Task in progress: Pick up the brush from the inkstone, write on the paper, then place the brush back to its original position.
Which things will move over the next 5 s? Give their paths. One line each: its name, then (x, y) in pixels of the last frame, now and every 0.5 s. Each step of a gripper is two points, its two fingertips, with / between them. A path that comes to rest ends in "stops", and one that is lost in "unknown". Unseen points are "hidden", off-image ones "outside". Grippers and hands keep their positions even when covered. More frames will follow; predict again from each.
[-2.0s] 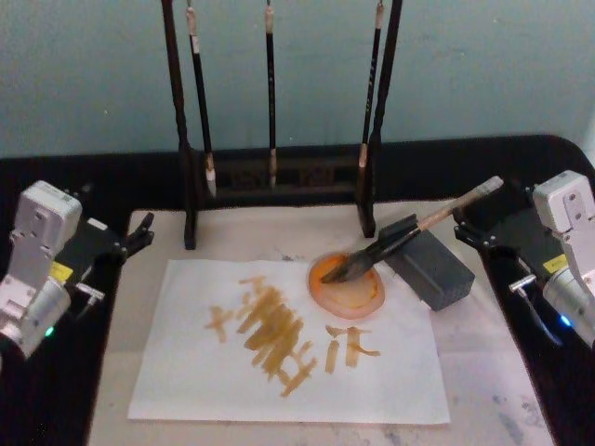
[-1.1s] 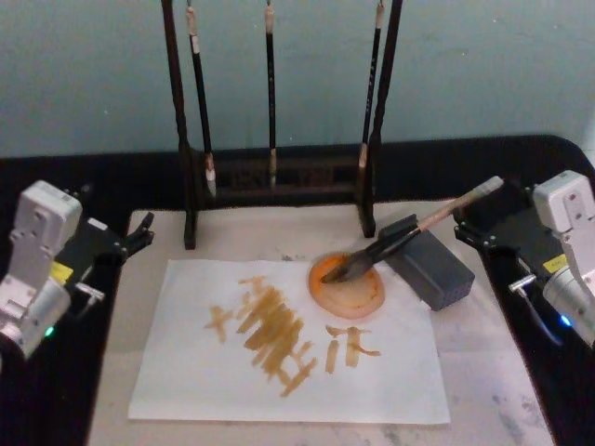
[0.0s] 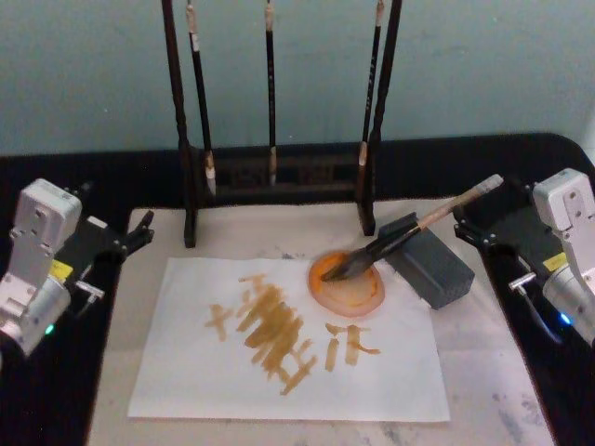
robot's right gripper: (452, 209)/(505, 178) (452, 209)/(505, 178) (452, 210)/(505, 179) (455, 222)/(510, 199) (452, 214)/(497, 217) (441, 194)/(476, 213) (426, 191)/(458, 212) (420, 187)/(451, 207) (421, 188)/(450, 206) (428, 192)/(443, 202) (434, 196)/(440, 200)

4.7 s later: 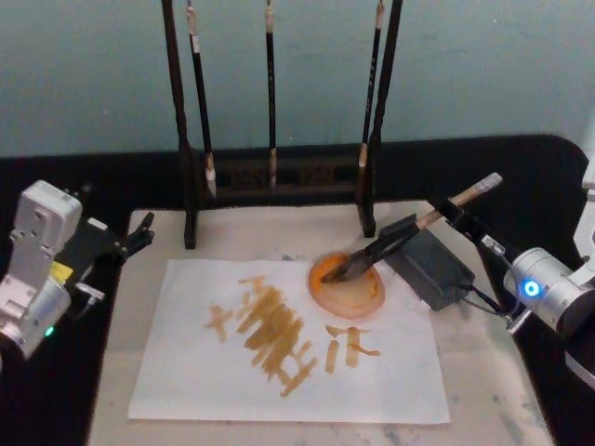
large calligraphy brush: (407, 230) (407, 221) (407, 212) (405, 201) (394, 193) (373, 216) (359, 256) (357, 285) (351, 291) stops
robot's right gripper: (432, 195)/(441, 200) (434, 196)/(440, 200) (432, 186)/(438, 190) (423, 157)/(429, 159) (402, 146)/(410, 144) (370, 174)/(377, 168) (351, 220)/(357, 210) (349, 257)/(353, 246) (342, 258)/(347, 247) (339, 262)/(344, 251) (339, 265)/(344, 254)

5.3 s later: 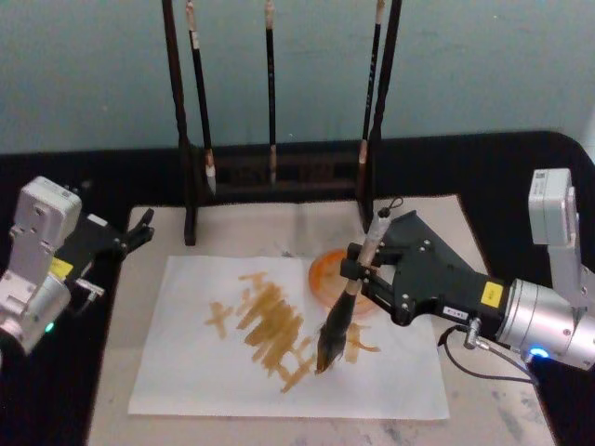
large calligraphy brush: (351, 295) (361, 299) (377, 300) (393, 300) (402, 279) (410, 252) (417, 219) (423, 190) (418, 199) (413, 207) (408, 218)
robot's right gripper: (342, 266)/(346, 255) (350, 274)/(355, 262) (369, 271)/(374, 260) (385, 269)/(391, 258) (396, 269)/(402, 258) (399, 251)/(406, 239) (419, 181)/(425, 174) (437, 143)/(443, 142) (441, 156)/(445, 159) (439, 168)/(442, 173) (435, 180)/(438, 185)

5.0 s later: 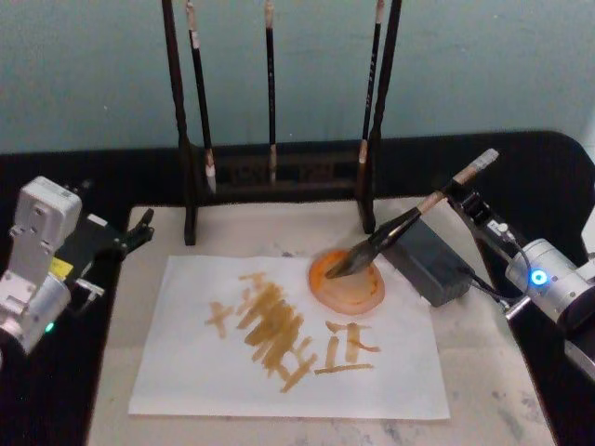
robot's right gripper: (435, 180)/(438, 185) (432, 186)/(436, 191) (433, 185)/(436, 190) (428, 178)/(438, 194) (425, 173)/(442, 200) (435, 178)/(454, 203) (440, 206)/(480, 212) (409, 214)/(463, 191) stops

